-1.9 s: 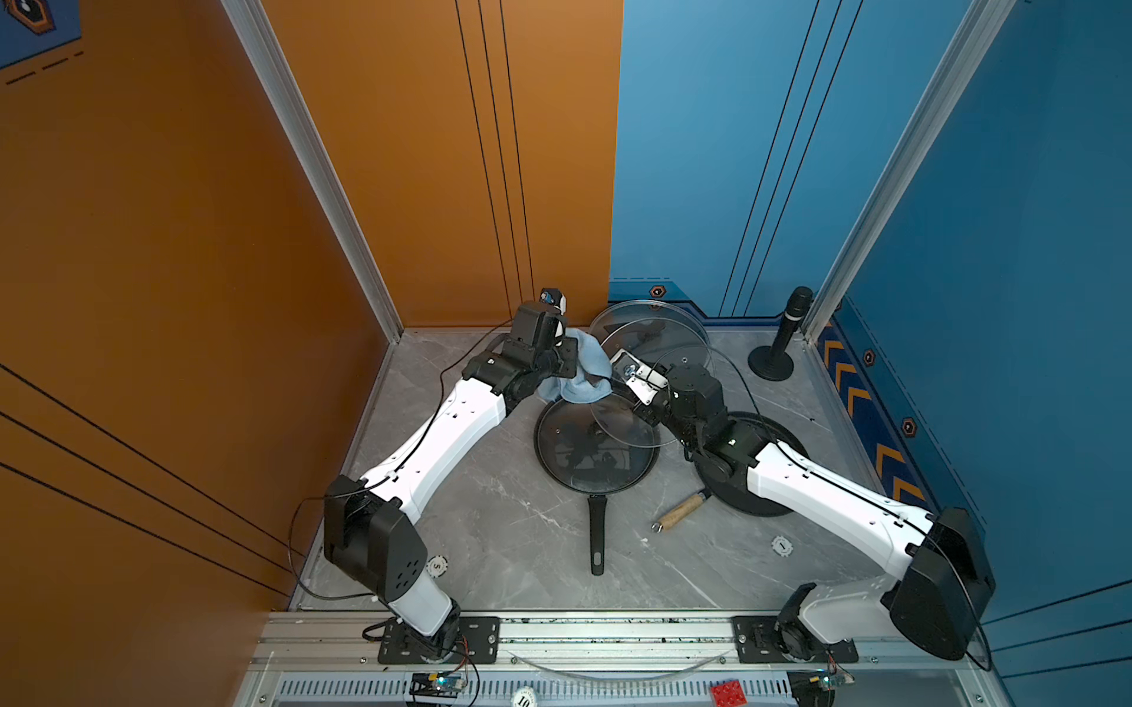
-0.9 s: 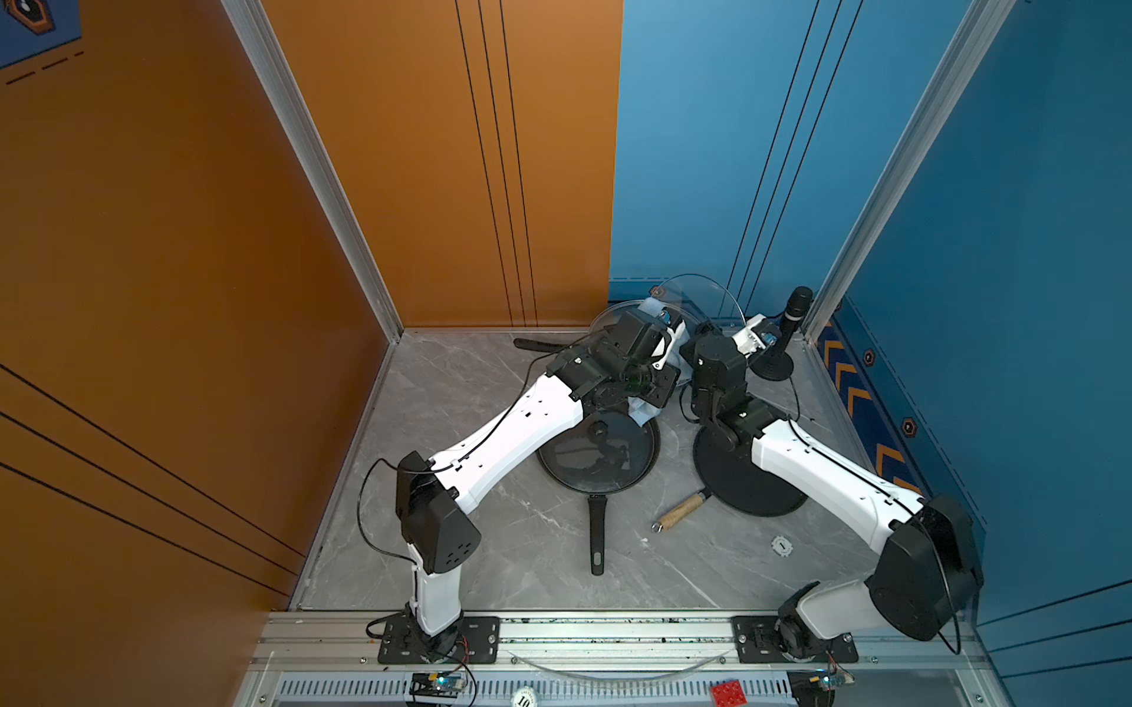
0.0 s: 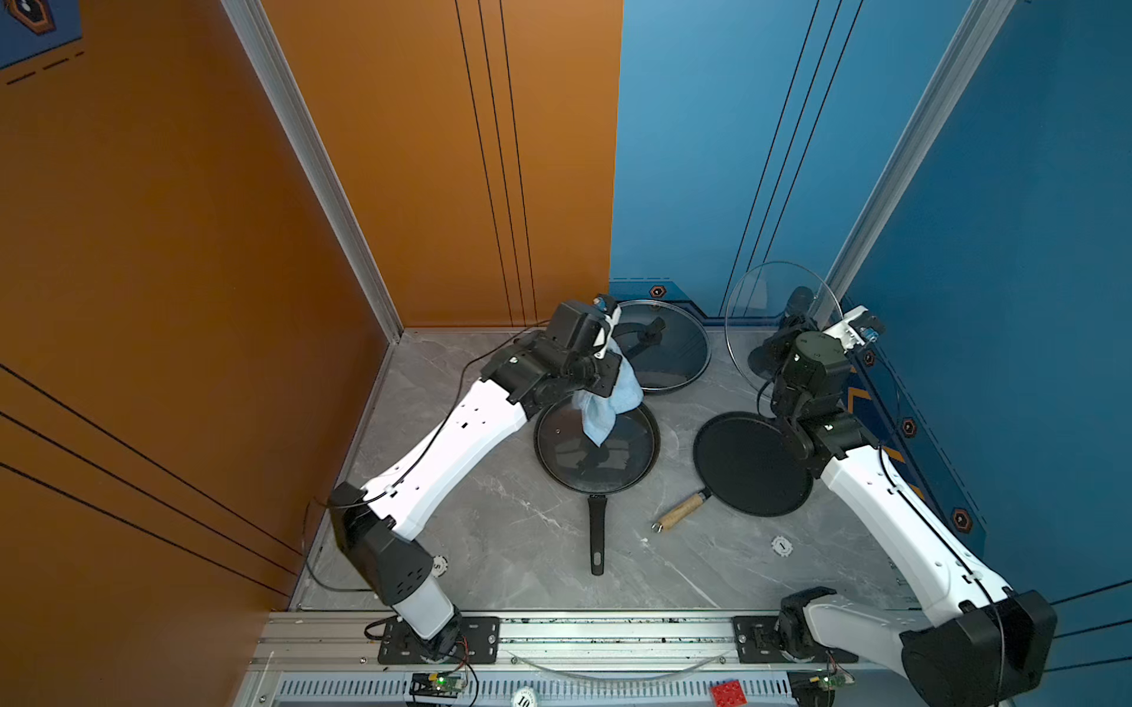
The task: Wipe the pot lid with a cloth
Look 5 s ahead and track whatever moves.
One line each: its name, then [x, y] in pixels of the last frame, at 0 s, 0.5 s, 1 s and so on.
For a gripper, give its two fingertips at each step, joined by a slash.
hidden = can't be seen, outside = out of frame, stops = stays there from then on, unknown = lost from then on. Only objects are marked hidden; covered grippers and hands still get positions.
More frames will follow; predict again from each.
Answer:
light blue cloth: [607, 391] [566, 387] [558, 387] [554, 390] [553, 392] stops
glass lid with black knob: [784, 329] [755, 438] [750, 452] [751, 458] stops
left gripper: [619, 362]/[614, 373] [570, 366]/[568, 376] [560, 369]/[558, 380] [555, 372]/[554, 383] [555, 374]/[553, 384] stops
right gripper: [784, 325]/[800, 327] [743, 437]/[759, 433] [733, 454]/[750, 450] [729, 461]/[747, 456] [727, 463]/[746, 458] [726, 464]/[745, 459] [725, 465]/[745, 459] [728, 464]/[747, 459] [741, 459]/[758, 457] [750, 447]/[766, 455] [749, 447]/[766, 456]

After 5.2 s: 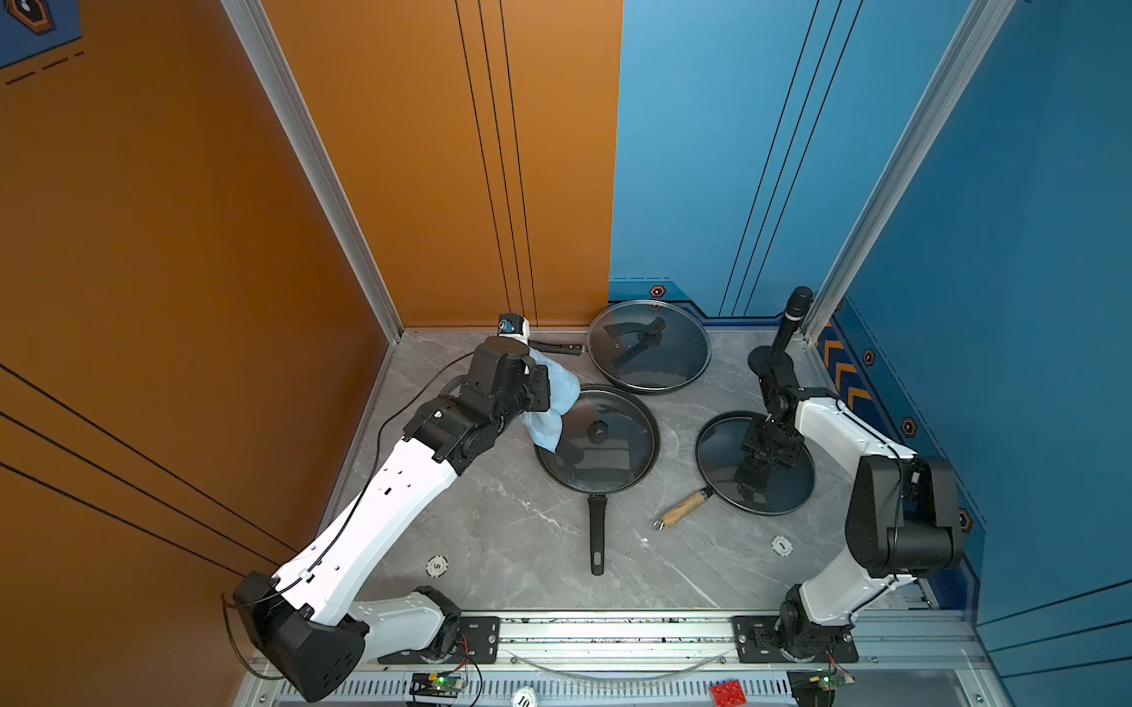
right gripper: [748, 447]/[766, 456] [751, 440]/[768, 449] [753, 437]/[769, 446] [750, 442]/[766, 451] [748, 447]/[764, 456] [747, 447]/[764, 456] [746, 447]/[764, 456] [746, 446]/[764, 456] [746, 445]/[764, 456] [730, 445]/[752, 456] [659, 418]/[675, 432]

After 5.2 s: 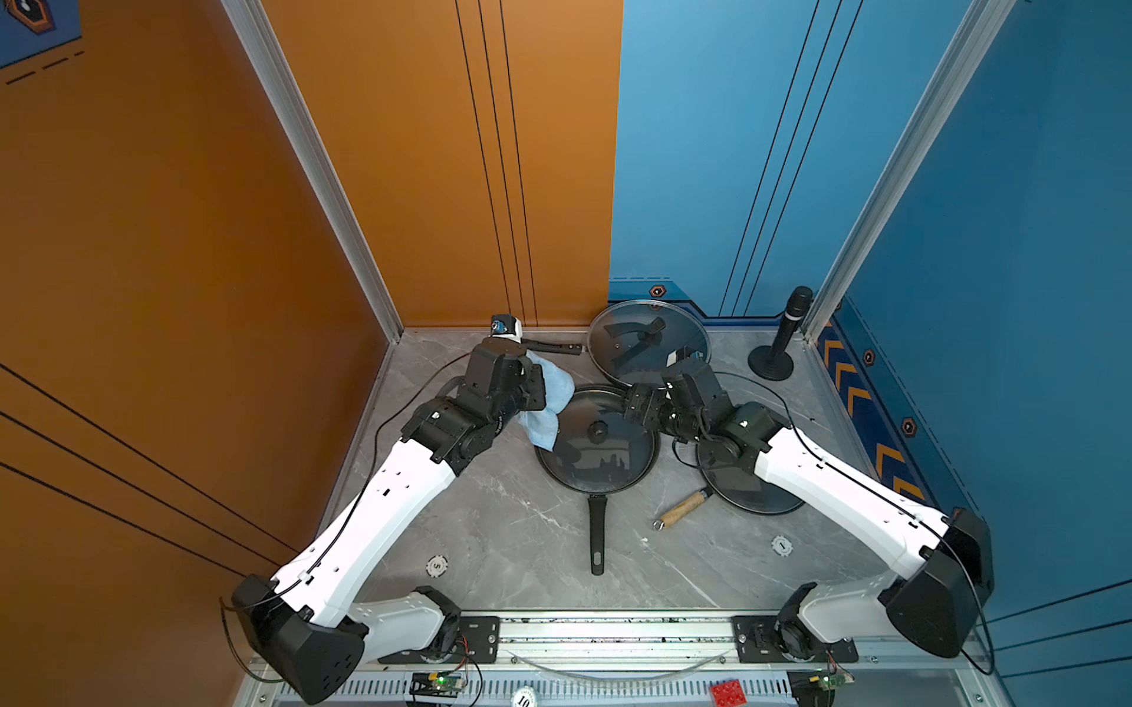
light blue cloth: [543, 398] [527, 404] [511, 411] [498, 422] [492, 430] [489, 432] [497, 425] [512, 417] [560, 408] [626, 379] [621, 334]
glass lid with black knob: [598, 438] [598, 438] [598, 438] [598, 438] [598, 438] [598, 438] [614, 412] [639, 375] [670, 375] [640, 351] [628, 341]
left gripper: [547, 380]/[545, 391] [528, 391]/[528, 402] [510, 402]/[511, 413] [495, 415]/[496, 426] [488, 424]/[490, 435] [485, 428]/[486, 438] [492, 417]/[493, 428] [505, 402]/[505, 413] [552, 385]/[550, 396] [625, 350]/[622, 359] [628, 299]/[628, 309]
right gripper: [626, 405]/[639, 421] [608, 411]/[624, 427] [591, 418]/[609, 434] [584, 422]/[604, 437] [587, 427]/[605, 436] [589, 428]/[605, 435] [609, 402]/[620, 412] [640, 366]/[644, 380] [688, 361]/[691, 375] [660, 346]/[661, 360] [649, 338]/[647, 352]

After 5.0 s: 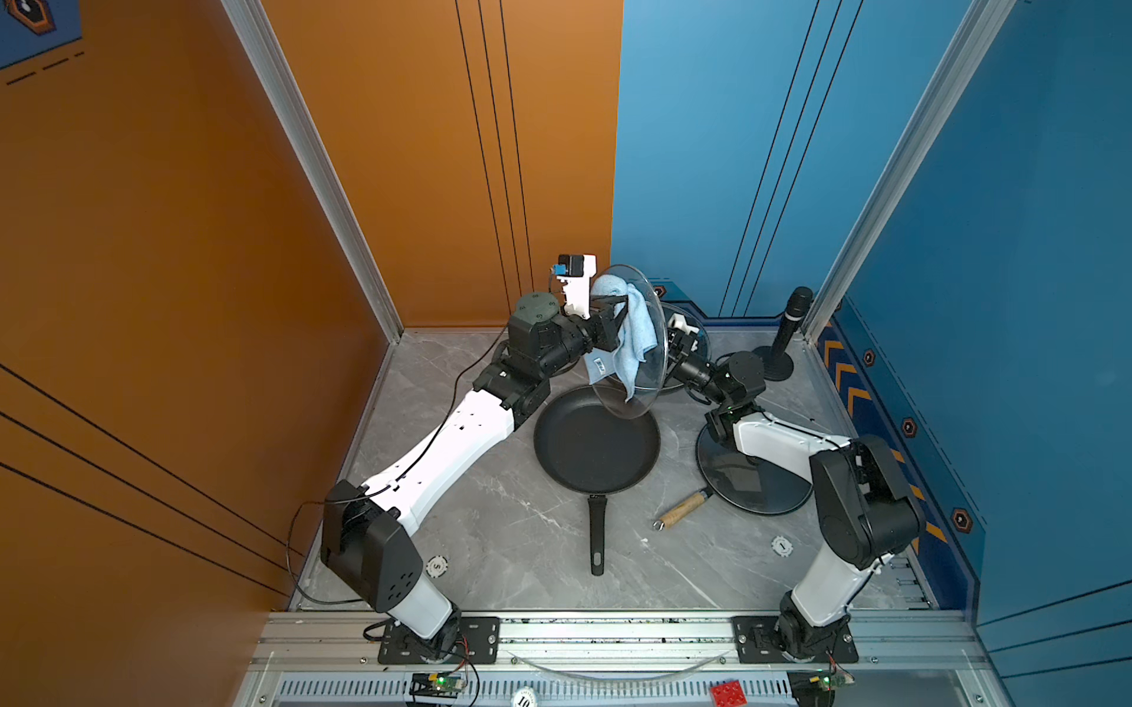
light blue cloth: [621, 334] [589, 366] [650, 331] [654, 374] [611, 374] [668, 326] [663, 311] [649, 313] [645, 313] [650, 343] [596, 368]
glass lid with black knob: [628, 341] [630, 332] [643, 314] [648, 317] [659, 310] [656, 308] [647, 313] [642, 310] stops
left gripper: [628, 299]/[628, 309] [592, 343]/[592, 353] [652, 301]/[652, 312] [658, 351]/[656, 362] [614, 355]/[614, 366] [663, 296]/[664, 305] [669, 274]/[669, 285] [643, 275]/[645, 284] [633, 279]/[635, 287] [641, 307]/[643, 317] [598, 342]/[598, 352]
right gripper: [649, 338]/[647, 352] [649, 329]/[647, 343] [664, 315]/[659, 330] [664, 312]/[658, 326] [665, 298]/[659, 312] [666, 301]/[661, 315] [662, 308]/[656, 322] [657, 306]/[652, 320] [656, 301]/[651, 315] [646, 298]/[642, 312] [648, 296]/[645, 310]

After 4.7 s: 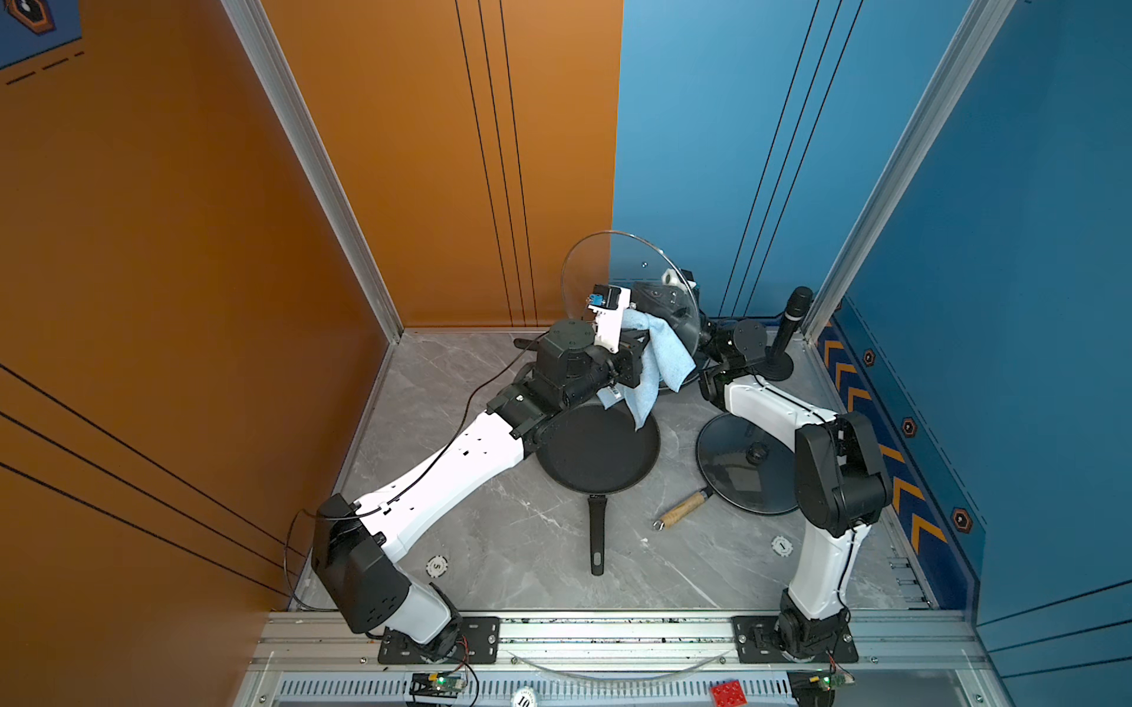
light blue cloth: [651, 366] [559, 369] [573, 358] [587, 347] [601, 336] [608, 356] [613, 369] [620, 372] [631, 383] [638, 381] [641, 379]
glass lid with black knob: [631, 306] [644, 308] [639, 339] [634, 371] [630, 403] [641, 402] [654, 394] [664, 381] [660, 386] [659, 380] [663, 371]
left gripper: [649, 332]/[649, 343] [564, 348]/[564, 359] [578, 332]/[578, 343] [592, 316]/[592, 327] [607, 300]/[607, 311] [604, 336]/[603, 346] [613, 351]/[610, 362] [636, 341]/[632, 351] [644, 357]/[641, 367] [655, 356]/[651, 367] [655, 357]/[652, 368]
right gripper: [644, 295]/[640, 309] [651, 297]/[647, 311] [641, 334]/[643, 340] [631, 371]/[638, 369] [621, 408]/[633, 398] [629, 409]/[641, 399] [640, 402]/[653, 392] [651, 388]/[666, 379] [650, 394]/[664, 384] [657, 387]/[670, 378] [666, 376]/[677, 370]

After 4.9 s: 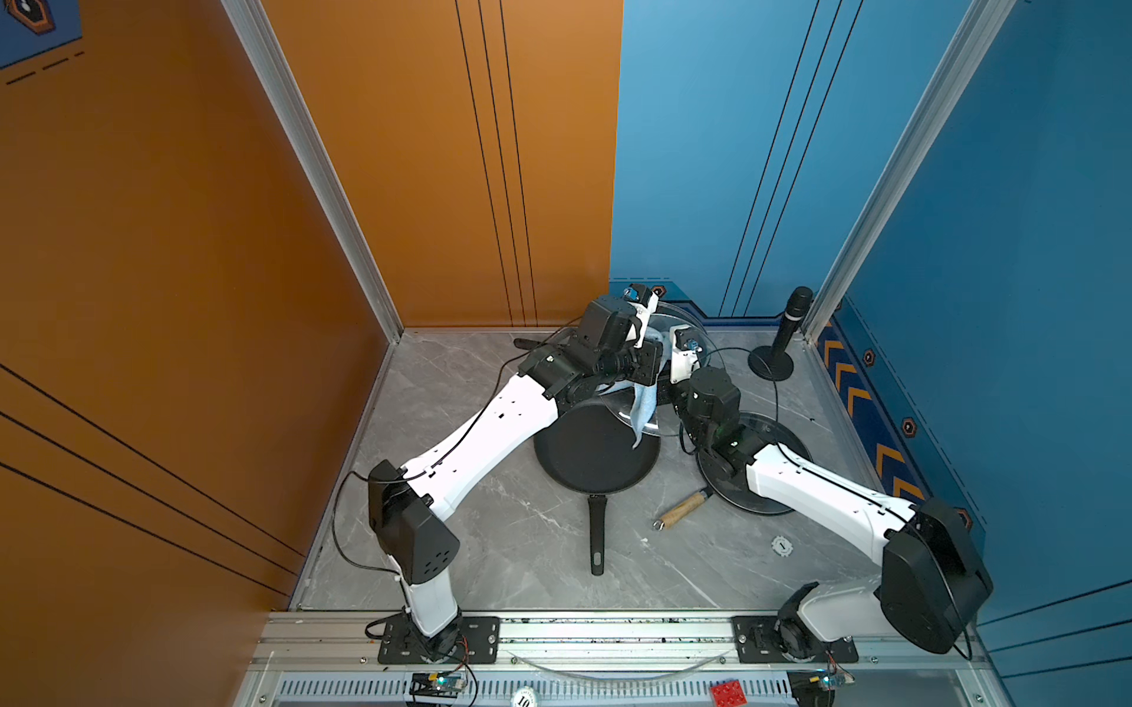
light blue cloth: [644, 380] [630, 376] [631, 363] [639, 350] [638, 342] [657, 362] [653, 367] [649, 373] [653, 366] [657, 359] [660, 352]
glass lid with black knob: [658, 375] [681, 355] [681, 338] [672, 328] [660, 341] [661, 337] [666, 323] [670, 309] [676, 305] stops
left gripper: [663, 355]/[660, 366] [623, 366]/[621, 376] [634, 354]/[631, 365] [647, 344]/[644, 355] [637, 337]/[635, 349] [660, 349]/[658, 360] [662, 355]/[664, 365] [663, 361]/[670, 369] [665, 358]/[672, 365] stops
right gripper: [662, 382]/[674, 373] [683, 352]/[692, 361] [688, 337]/[700, 337] [685, 331]/[697, 322] [672, 346]/[683, 338] [671, 344]/[684, 335] [675, 330]/[689, 321] [679, 316]/[693, 308] [687, 311]/[701, 302] [694, 306]/[710, 297] [692, 303]/[708, 294]

